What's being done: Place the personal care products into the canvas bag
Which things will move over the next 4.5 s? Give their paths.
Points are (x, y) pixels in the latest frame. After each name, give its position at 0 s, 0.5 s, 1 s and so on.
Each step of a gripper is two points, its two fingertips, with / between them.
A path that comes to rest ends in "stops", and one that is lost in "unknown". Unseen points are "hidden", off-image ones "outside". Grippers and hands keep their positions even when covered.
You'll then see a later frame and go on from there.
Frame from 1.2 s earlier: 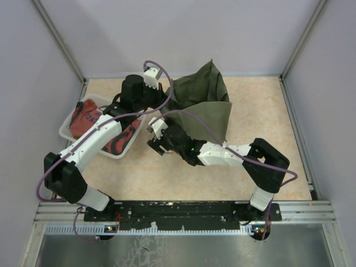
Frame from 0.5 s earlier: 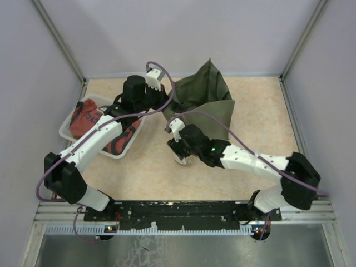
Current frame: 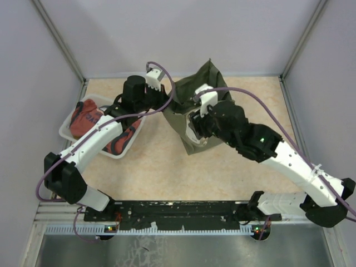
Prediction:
clear bottle with gold cap: (196, 132) (200, 92) (187, 99) hidden hidden (179, 111) (178, 112) (179, 112) (175, 113) (175, 113)
olive green canvas bag: (199, 108) (199, 111) (198, 111) (198, 110) (199, 109) (195, 112) stops
robot's left gripper: (171, 100)/(172, 100) (172, 100)/(172, 100) (171, 101)/(171, 101) (169, 101)/(169, 101) (170, 101)/(170, 101) (161, 87)/(177, 93) (140, 90)/(159, 96) (133, 113)/(152, 116) (124, 118)/(145, 119) (123, 120)/(144, 121)
robot's right gripper: (191, 122)/(202, 114) (194, 75)/(206, 68) (179, 90)/(188, 83) (174, 92)/(182, 85) (176, 101)/(189, 92) (184, 92)/(203, 80) (217, 95)/(242, 88) (228, 114)/(252, 111) (248, 119)/(275, 121) (247, 120)/(273, 121)

